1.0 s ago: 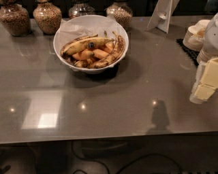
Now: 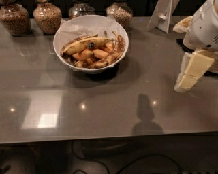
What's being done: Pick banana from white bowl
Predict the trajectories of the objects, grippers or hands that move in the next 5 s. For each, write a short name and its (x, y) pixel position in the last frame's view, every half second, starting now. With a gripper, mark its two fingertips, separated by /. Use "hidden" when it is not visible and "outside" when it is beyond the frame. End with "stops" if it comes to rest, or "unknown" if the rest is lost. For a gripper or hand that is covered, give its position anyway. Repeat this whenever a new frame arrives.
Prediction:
robot gripper: (179, 90)/(174, 30) (152, 70)/(150, 14) (129, 53)/(127, 0) (127, 51)/(130, 0) (126, 47)/(131, 2) (117, 40)/(114, 12) (110, 38)/(105, 18) (104, 39)/(100, 22) (97, 41)/(95, 25) (94, 44)/(91, 29) (92, 47)/(90, 32)

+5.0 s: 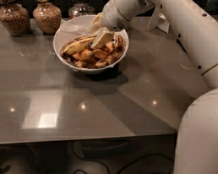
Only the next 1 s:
robot gripper: (92, 47)/(90, 32) (91, 49)/(88, 34) (90, 50)/(87, 37)

